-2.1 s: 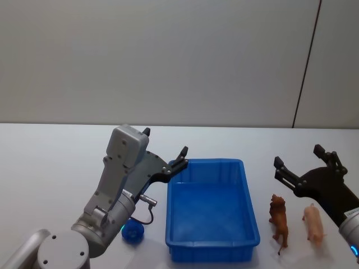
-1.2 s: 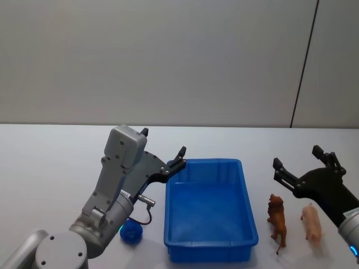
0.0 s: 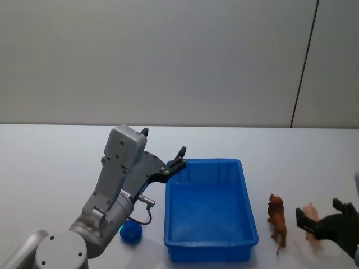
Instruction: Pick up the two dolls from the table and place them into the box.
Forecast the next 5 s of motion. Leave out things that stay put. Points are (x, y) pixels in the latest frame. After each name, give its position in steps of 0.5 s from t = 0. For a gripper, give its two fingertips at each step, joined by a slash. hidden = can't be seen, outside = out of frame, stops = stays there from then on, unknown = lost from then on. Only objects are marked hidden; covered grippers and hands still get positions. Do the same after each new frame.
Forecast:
pink toy pig: (313, 224) (313, 224) (313, 224) (313, 217) (310, 199) (289, 167) (244, 170) (218, 221) (222, 222) stops
right gripper: (298, 209)/(335, 200) (300, 222)/(336, 214) (302, 228)/(330, 222) (305, 223)/(324, 220) (304, 206)/(322, 203) (283, 176)/(300, 171) (240, 181)/(256, 173) (210, 196)/(231, 183) (211, 195)/(242, 176) (234, 191)/(267, 174) (248, 196)/(281, 183)

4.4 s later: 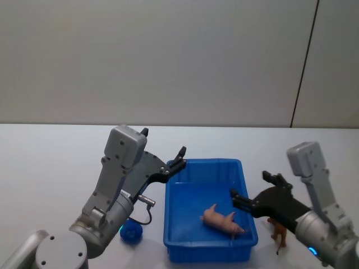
pink toy pig: (222, 222) (222, 222) (222, 222) (222, 222) (222, 222) (222, 222) (222, 222) (223, 222) (225, 216) stops
brown toy lion: (278, 220) (278, 220) (278, 220) (278, 219) (278, 219) (275, 200) (252, 174) (216, 207) (197, 200) (194, 197) (194, 197)
right gripper: (232, 190)/(264, 173) (246, 195)/(278, 181) (260, 200)/(292, 190) (258, 205)/(286, 196) (264, 203)/(280, 198) (261, 184)/(278, 179) (237, 161)/(255, 154) (203, 169)/(222, 157) (193, 172)/(222, 152) (213, 170)/(245, 149) (238, 166)/(271, 147)

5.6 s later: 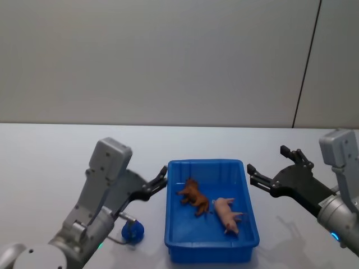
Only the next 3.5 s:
round blue toy: (132, 231) (132, 231) (132, 231) (131, 231) (131, 231) (130, 230) (138, 202) (170, 179)
left gripper: (127, 149)/(165, 167) (111, 179)/(148, 197) (109, 201)/(143, 218) (113, 211)/(140, 225) (118, 217)/(139, 228) (123, 224)/(137, 231) (130, 197)/(143, 204) (165, 171)/(179, 182)

